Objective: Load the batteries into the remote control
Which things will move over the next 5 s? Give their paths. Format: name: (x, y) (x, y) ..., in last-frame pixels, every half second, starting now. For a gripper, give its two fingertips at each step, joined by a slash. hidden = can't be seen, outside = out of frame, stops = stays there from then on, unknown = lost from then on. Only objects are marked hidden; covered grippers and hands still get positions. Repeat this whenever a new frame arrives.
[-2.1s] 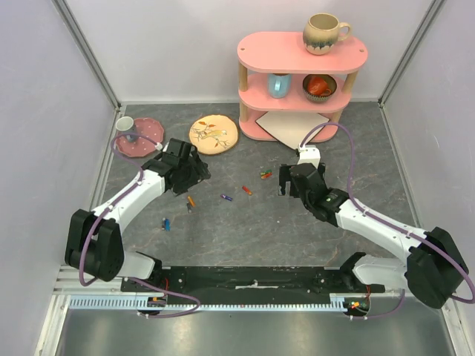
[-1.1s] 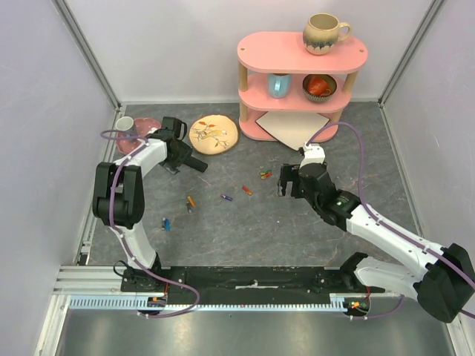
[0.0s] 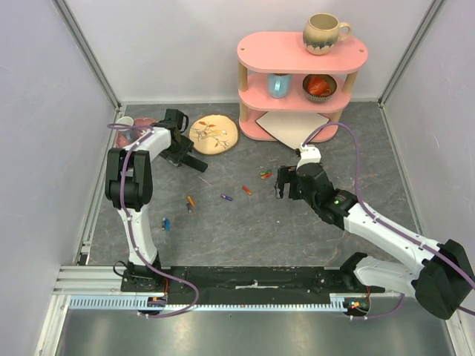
black remote control: (188, 159) (187, 159) (187, 167) (206, 161) (225, 176) (232, 180) (236, 183) (238, 185) (239, 186) (241, 187) (244, 188)
black battery cover: (200, 165) (200, 166) (199, 173) (215, 174) (232, 192) (237, 198) (241, 202) (243, 204) (245, 204) (247, 205) (252, 205)
robot's left gripper: (180, 165)/(189, 153) (181, 164)/(187, 157) (181, 169)/(186, 163) (206, 156)/(212, 151) (222, 168)/(224, 169) (231, 174)/(232, 176) (235, 175)/(235, 177) (237, 176)/(237, 178) (237, 175)/(237, 177) (238, 176)/(238, 178) (228, 162)/(231, 163)
robot's right gripper: (276, 184)/(300, 182) (276, 183)/(300, 181) (276, 181)/(300, 179) (267, 178)/(289, 175) (248, 192)/(257, 187) (243, 199)/(246, 191) (239, 202)/(245, 194) (235, 199)/(238, 193) (235, 201)/(236, 197) (237, 203)/(238, 199) (244, 203)/(250, 197)

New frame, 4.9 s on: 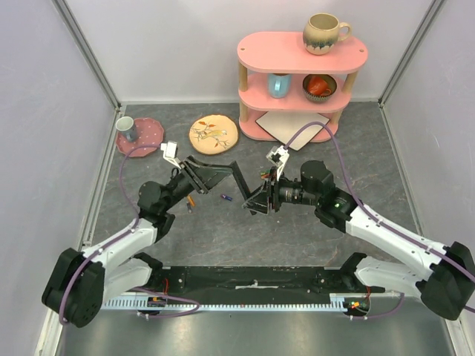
black remote control: (243, 188) (250, 185) (252, 184) (251, 184) (251, 184) (246, 183) (237, 183) (232, 179) stops
black battery cover: (251, 206) (257, 202) (259, 200) (258, 200) (258, 200) (255, 199) (247, 197) (245, 193) stops
robot's left gripper: (230, 166)/(231, 169) (228, 171)/(238, 167) (235, 182)/(247, 178) (245, 179)/(254, 176) (253, 175)/(255, 174) (249, 177)/(251, 176) (237, 173)/(238, 173) (233, 168)/(234, 168) stops
robot's right gripper: (242, 205)/(246, 198) (254, 197)/(262, 191) (253, 198)/(262, 192) (249, 200)/(259, 194) (250, 199)/(259, 193) (244, 200)/(266, 186) (262, 196)/(284, 189) (251, 191)/(265, 191) (239, 190)/(249, 190) (239, 187)/(246, 188) (239, 188)/(244, 189)

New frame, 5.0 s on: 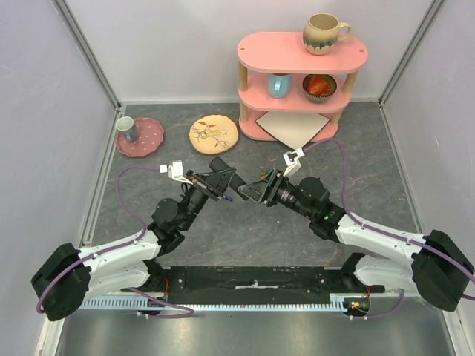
black remote control: (230, 179) (229, 179) (229, 180) (232, 184) (236, 187) (237, 188) (236, 188) (235, 187) (234, 185) (228, 190) (213, 205)
black battery cover: (243, 193) (242, 193) (241, 194) (242, 199) (244, 204) (244, 206) (244, 206) (249, 205) (257, 203) (279, 196) hidden
robot's left gripper: (232, 167)/(233, 167) (231, 166)/(232, 166) (231, 167)/(232, 167) (227, 166)/(229, 165) (239, 176)/(240, 175) (240, 178)/(241, 178) (240, 178)/(241, 177) (238, 176)/(239, 175) (239, 175)/(240, 174) (233, 180)/(234, 179) (216, 196)/(216, 196)
robot's right gripper: (239, 188)/(244, 189) (239, 189)/(244, 189) (237, 191)/(247, 192) (237, 191)/(255, 180) (242, 207)/(260, 194) (240, 210)/(256, 198) (240, 209)/(251, 201) (242, 207)/(250, 200) (248, 206)/(257, 200) (267, 195)/(277, 191) (305, 193)/(315, 193)

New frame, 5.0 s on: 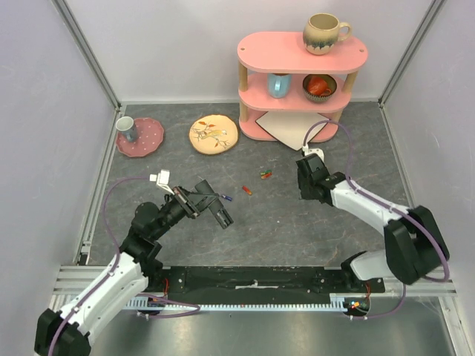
black remote control: (214, 204) (211, 213) (214, 215) (218, 210) (218, 215) (217, 217) stops
robot's left gripper: (217, 194)/(217, 194) (214, 203)/(214, 203) (218, 206)/(218, 206) (221, 204)/(222, 203) (223, 206)/(224, 206) (222, 206)/(222, 207) stops
robot's right gripper: (304, 193)/(313, 192) (303, 189)/(313, 188) (297, 187)/(317, 186) (269, 186)/(290, 179) (256, 193)/(274, 185) (245, 190)/(255, 183) (244, 192)/(252, 186) (244, 191)/(250, 187) (245, 190)/(250, 186) (250, 189)/(251, 188) (257, 196)/(260, 195)

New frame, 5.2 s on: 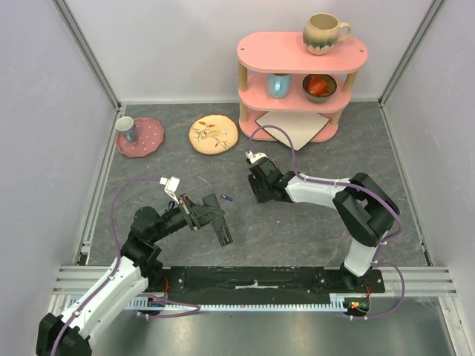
black remote control: (217, 220) (217, 220) (217, 220) (221, 213) (226, 205) (230, 198) (235, 191) stops
red-orange battery: hidden (259, 200) (260, 200) (262, 194) (260, 193) (254, 197) (249, 202) (247, 204) stops
robot's left gripper: (222, 210)/(223, 210) (222, 210)/(223, 210) (222, 210)/(223, 210) (226, 207)/(226, 206) (228, 187)/(229, 187) (235, 179)/(235, 179) (239, 177)/(239, 176) stops
robot's right gripper: (257, 197)/(263, 195) (256, 196)/(263, 193) (257, 194)/(259, 193) (264, 195)/(264, 195) (263, 176)/(263, 176) (251, 186)/(251, 186) (243, 193)/(243, 193) (243, 191)/(243, 191) (243, 192)/(243, 192) (242, 194)/(242, 194) (241, 197)/(241, 197)

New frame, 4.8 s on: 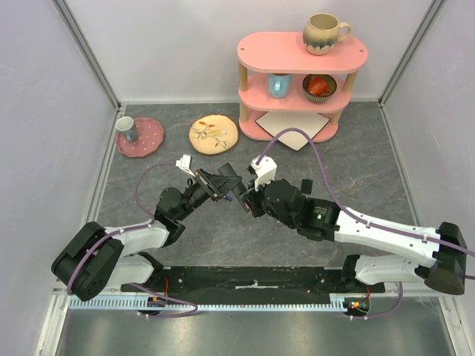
robot's right gripper: (242, 196)/(242, 196) (240, 197)/(241, 196) (235, 198)/(242, 194) (232, 197)/(242, 191) (233, 190)/(245, 184) (241, 183)/(257, 177) (242, 191)/(258, 190) (237, 192)/(248, 193) stops

